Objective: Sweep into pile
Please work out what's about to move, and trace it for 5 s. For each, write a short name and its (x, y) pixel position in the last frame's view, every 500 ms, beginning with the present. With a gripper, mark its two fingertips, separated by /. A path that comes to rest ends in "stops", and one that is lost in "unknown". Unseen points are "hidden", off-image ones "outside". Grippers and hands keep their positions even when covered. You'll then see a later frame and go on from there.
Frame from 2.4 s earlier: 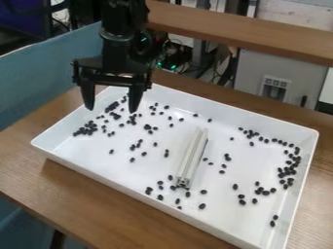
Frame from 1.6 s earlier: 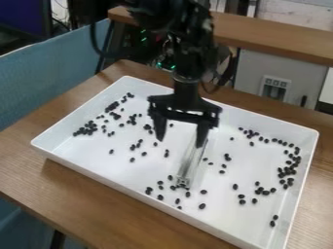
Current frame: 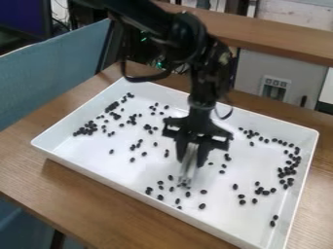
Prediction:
silver aluminum bar: (191, 158) (227, 164) (264, 170) (278, 173) (276, 173) (235, 160) (169, 143) (106, 133) (136, 108) (191, 138) (238, 182)
black beans: (189, 149) (189, 149) (189, 149) (189, 149) (189, 149) (181, 147) (169, 144) (152, 142) (147, 141) stops
black robot gripper: (181, 162)/(199, 167) (217, 166)/(236, 174) (253, 171)/(273, 182) (267, 173)/(288, 186) (265, 173)/(287, 187) (226, 161)/(245, 172) (161, 146)/(177, 153) (95, 134)/(113, 138) (127, 110)/(145, 115) (183, 138)/(202, 145) (229, 181)/(250, 191)

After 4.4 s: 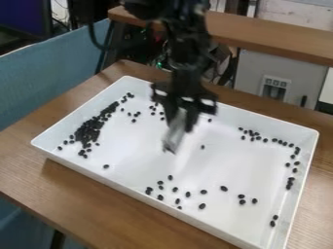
silver aluminum bar: (178, 126) (235, 178) (252, 197) (253, 207) (187, 183) (153, 160) (141, 138) (147, 124) (226, 140) (281, 163) (266, 160)
black beans: (147, 141) (147, 141) (147, 141) (147, 141) (144, 141) (142, 140) (142, 140) stops
black robot gripper: (170, 127)/(188, 132) (226, 177)/(246, 187) (242, 196)/(263, 207) (243, 206)/(263, 218) (179, 182)/(196, 192) (146, 158)/(163, 168) (134, 136)/(151, 144) (140, 121)/(157, 129) (219, 139)/(237, 146) (272, 165)/(293, 173) (258, 160)/(277, 168)

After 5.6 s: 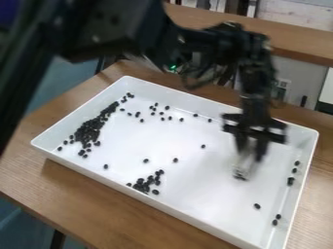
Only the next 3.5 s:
silver aluminum bar: (249, 155) (214, 142) (179, 128) (144, 115) (155, 125) (166, 132) (168, 133) (170, 134)
black beans: (138, 139) (133, 138) (128, 137) (123, 136) stops
black robot gripper: (241, 154)/(258, 161) (206, 141)/(223, 147) (170, 128)/(187, 134) (135, 114)/(152, 120) (146, 124)/(163, 130) (158, 126)/(181, 134) (163, 118)/(195, 130) (166, 111)/(206, 127)

